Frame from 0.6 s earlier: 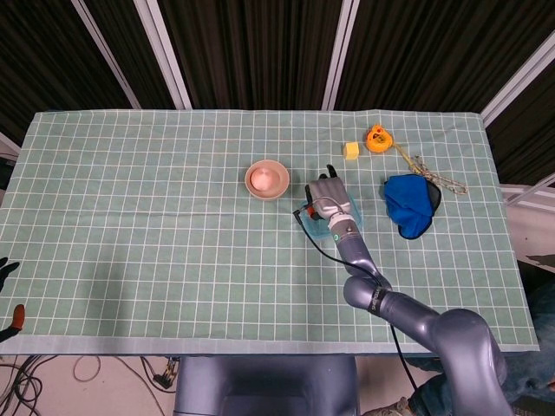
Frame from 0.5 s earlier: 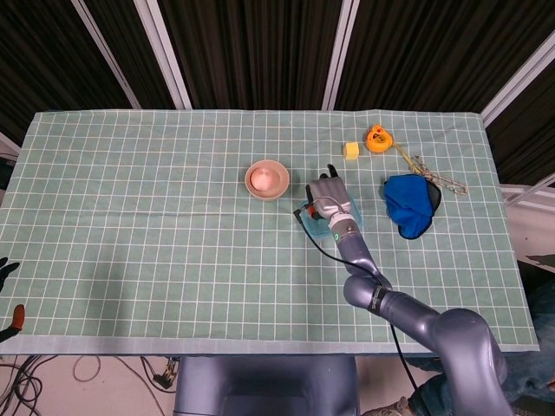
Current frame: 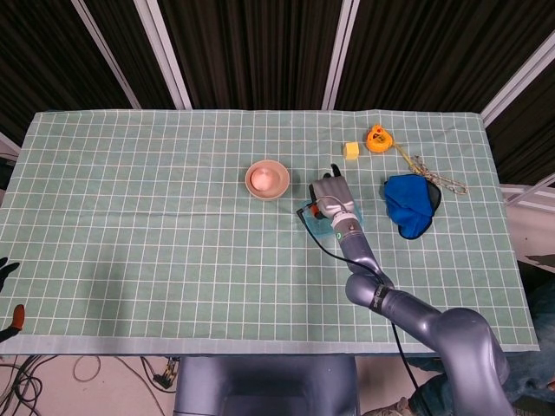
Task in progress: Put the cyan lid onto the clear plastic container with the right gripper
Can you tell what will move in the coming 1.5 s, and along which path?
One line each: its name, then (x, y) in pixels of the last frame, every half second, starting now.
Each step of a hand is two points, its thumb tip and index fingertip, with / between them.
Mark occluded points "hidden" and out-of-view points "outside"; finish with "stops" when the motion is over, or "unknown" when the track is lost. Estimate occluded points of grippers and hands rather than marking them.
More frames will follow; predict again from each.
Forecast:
right robot hand: (312, 206)/(311, 185) (313, 208)/(311, 188) (315, 205)/(315, 182) (349, 209)/(350, 159)

